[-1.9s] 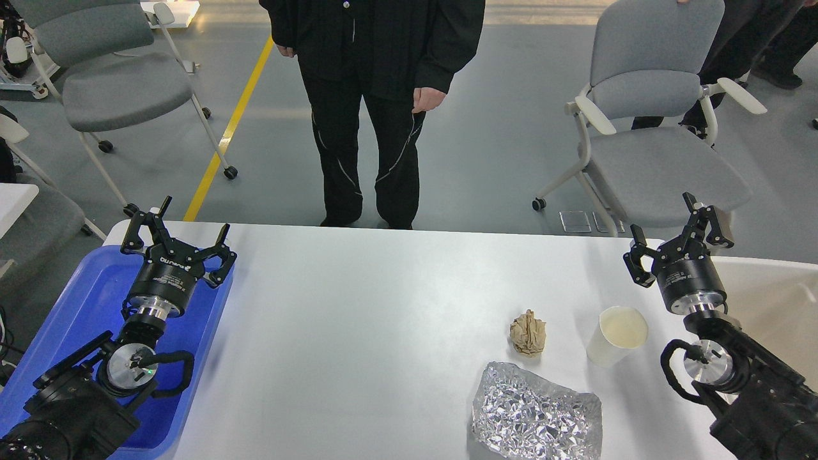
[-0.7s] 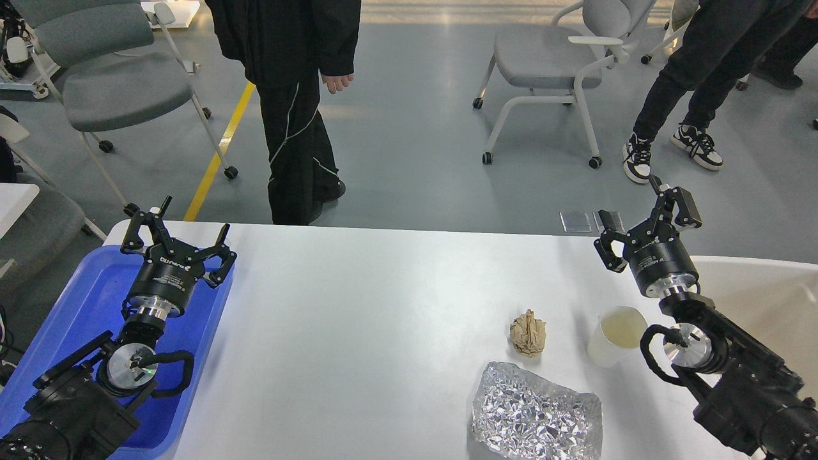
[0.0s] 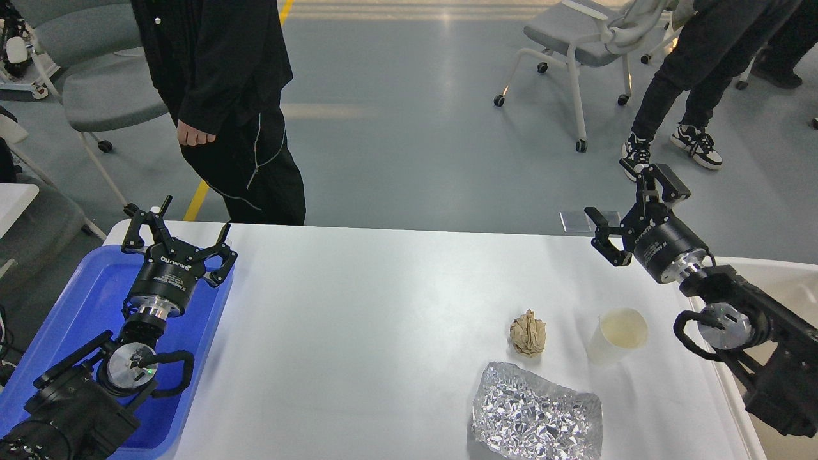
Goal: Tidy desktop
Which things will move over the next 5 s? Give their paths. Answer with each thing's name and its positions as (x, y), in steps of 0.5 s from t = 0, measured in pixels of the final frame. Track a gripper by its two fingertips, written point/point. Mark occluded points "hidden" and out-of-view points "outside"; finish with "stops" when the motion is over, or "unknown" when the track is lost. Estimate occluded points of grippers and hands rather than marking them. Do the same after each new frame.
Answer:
white paper cup: (617, 336) (617, 336) (617, 336) (617, 336) (617, 336) (618, 336) (619, 335) (621, 328) (658, 282) (696, 239) (727, 213)
robot's right gripper: (629, 158)/(596, 201) (586, 171)/(579, 215) (570, 196)/(589, 225) (572, 270)/(611, 266) (606, 312)/(648, 299) (619, 314)/(632, 310) (625, 310)/(625, 310) (626, 305)/(626, 305) (665, 255)/(665, 255) (713, 194)/(713, 194) (744, 179)/(744, 179)

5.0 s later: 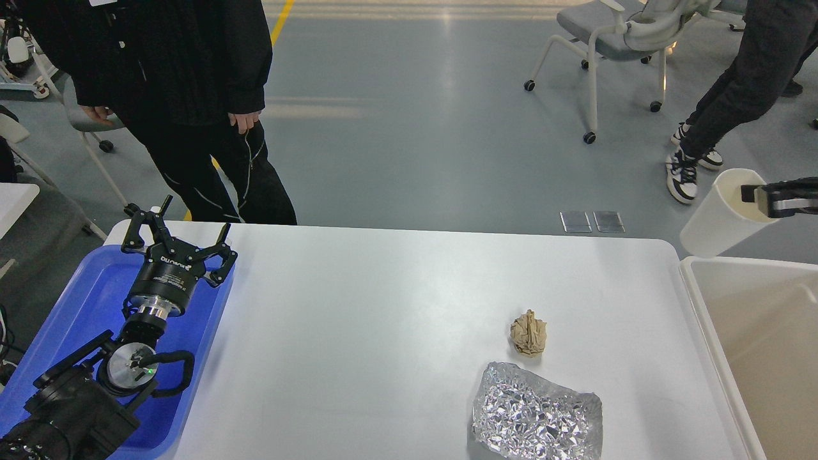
white paper cup: (726, 212) (789, 237) hidden hidden (807, 352) (805, 360) hidden hidden hidden hidden hidden
robot's right gripper: (742, 179)/(742, 179) outside outside outside outside outside outside outside outside outside/(794, 278) (738, 218)/(686, 247)

